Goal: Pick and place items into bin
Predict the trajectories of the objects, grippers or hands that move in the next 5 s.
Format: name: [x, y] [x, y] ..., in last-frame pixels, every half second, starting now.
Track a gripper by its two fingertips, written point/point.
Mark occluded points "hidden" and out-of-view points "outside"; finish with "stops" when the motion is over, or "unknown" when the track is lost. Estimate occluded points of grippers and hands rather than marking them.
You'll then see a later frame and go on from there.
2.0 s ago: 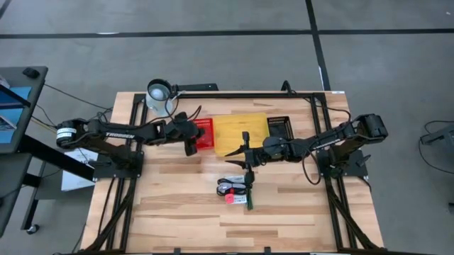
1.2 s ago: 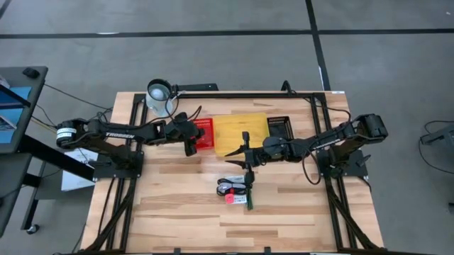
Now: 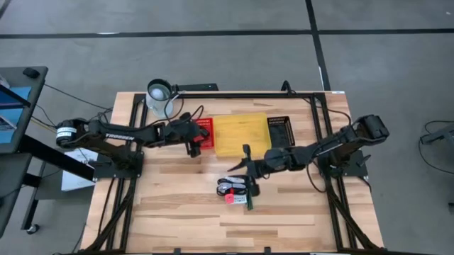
robot's left gripper: [206, 128]/[208, 138] [212, 139]/[213, 150] [213, 152]/[215, 163] [209, 158]/[213, 169] [218, 171]/[219, 184] [219, 175]/[220, 187] [229, 182]/[230, 195] [230, 188]/[231, 201] [233, 194]/[236, 206] [229, 193]/[234, 205] [228, 192]/[233, 203]
robot's right gripper: [228, 176]/[228, 173] [236, 192]/[235, 188] [244, 190]/[244, 186] [260, 172]/[261, 168] [269, 163]/[270, 159] [269, 163]/[270, 159] [269, 163]/[270, 159] [269, 163]/[270, 159] [269, 163]/[270, 159] [270, 166]/[271, 163] [270, 166]/[271, 163]

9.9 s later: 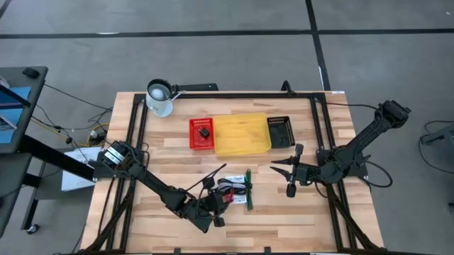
small pink block: [228, 197] [228, 197] [228, 197] [229, 197] [229, 196] [224, 186] [206, 160] [205, 134] hidden hidden hidden
robot's left gripper: [231, 193]/[233, 199] [232, 195]/[233, 197] [232, 195]/[233, 197] [233, 195]/[233, 197] [233, 196]/[234, 197] [228, 188]/[229, 190] [209, 160]/[210, 162] [205, 132]/[206, 134] [208, 118]/[209, 120] [210, 125]/[211, 127] [208, 126]/[209, 128]

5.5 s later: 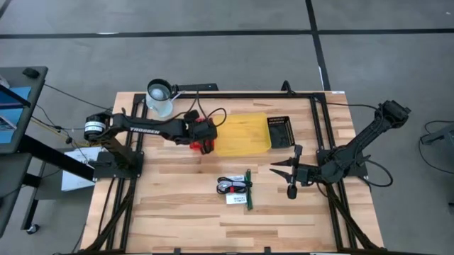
robot's left gripper: [206, 129]/[207, 131] [206, 132]/[207, 135] [204, 131]/[205, 135] [200, 131]/[202, 136] [199, 126]/[202, 132] [196, 144]/[197, 150] [192, 145]/[193, 152] stops
robot's right gripper: [270, 169]/[270, 165] [270, 169]/[270, 165] [270, 173]/[270, 169] [270, 173]/[270, 169] [265, 176]/[265, 172] [251, 163]/[251, 160] [251, 172]/[250, 168] [250, 173]/[250, 170] [243, 180]/[243, 177] [241, 184]/[241, 180] [242, 186]/[242, 182]

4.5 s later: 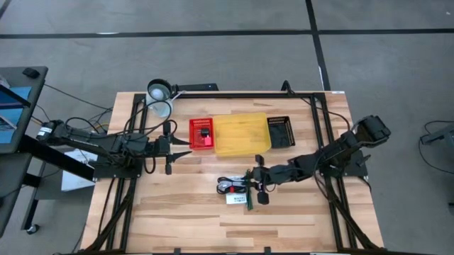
coiled white cable: [231, 185] [231, 185] [231, 185] [231, 185] [231, 185] [231, 185] [231, 185] [229, 188] [233, 161] [239, 140] hidden
robot's right gripper: [241, 184]/[241, 180] [242, 186]/[242, 182] [242, 187]/[241, 179] [239, 187]/[239, 180] [239, 186]/[239, 181] [239, 185]/[239, 182] [239, 184]/[239, 183] [237, 186]/[237, 186] [240, 158]/[240, 158] [245, 133]/[245, 133] [246, 130]/[247, 126]

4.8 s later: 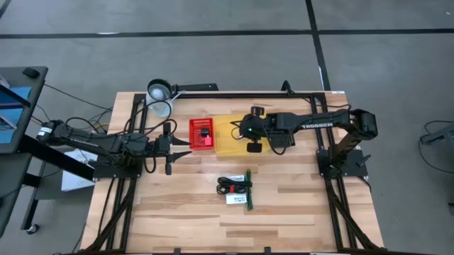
robot's left gripper: [192, 144]/[193, 151] [192, 144]/[192, 151] [196, 145]/[196, 152] [201, 146]/[201, 152] [206, 153]/[206, 161] [210, 162]/[209, 172] [221, 177]/[219, 187] [230, 181]/[228, 191] [231, 184]/[229, 194] [231, 188]/[229, 197] [233, 187]/[232, 196]
robot's right gripper: [246, 130]/[246, 127] [250, 134]/[250, 131] [257, 136]/[257, 133] [262, 141]/[262, 137] [264, 149]/[264, 145] [262, 151]/[262, 147] [262, 141]/[263, 137] stops

